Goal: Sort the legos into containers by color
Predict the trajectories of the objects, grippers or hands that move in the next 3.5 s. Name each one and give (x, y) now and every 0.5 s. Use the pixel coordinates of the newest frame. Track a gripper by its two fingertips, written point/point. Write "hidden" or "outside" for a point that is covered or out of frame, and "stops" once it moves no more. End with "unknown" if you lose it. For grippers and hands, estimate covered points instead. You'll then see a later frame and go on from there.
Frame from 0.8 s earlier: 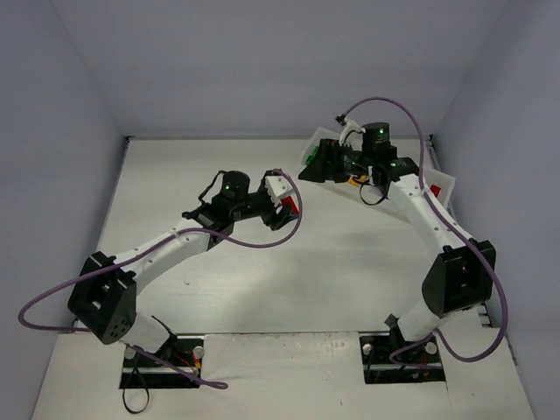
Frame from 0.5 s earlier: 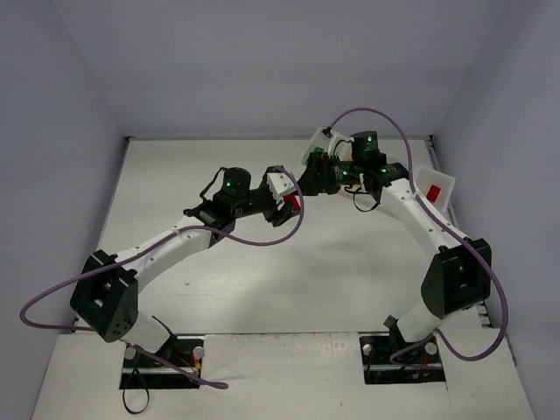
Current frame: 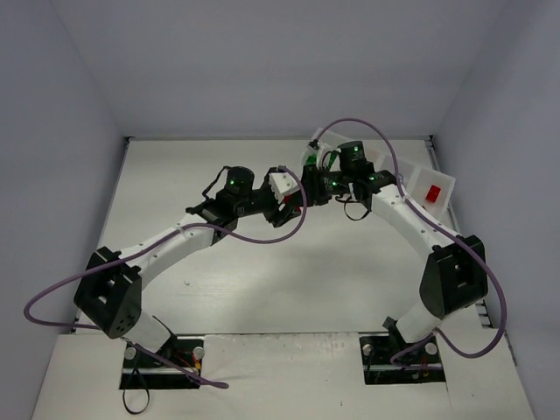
red rounded lego piece: (294, 203) (298, 199) (399, 181) (425, 193) (415, 201) (416, 203) hidden hidden
robot's left gripper: (293, 195)/(300, 210) (285, 189)/(299, 213) (235, 196)/(262, 206) (205, 225)/(234, 228) (199, 230)/(228, 233) (191, 223)/(222, 224) (177, 226)/(209, 225) (172, 227)/(204, 225)
robot's right gripper: (286, 205)/(290, 204) (292, 201)/(296, 199) (393, 172)/(400, 175) (420, 188)/(428, 191) (419, 167)/(447, 180) (397, 183)/(430, 192) (381, 198)/(415, 203) (383, 204)/(417, 208)

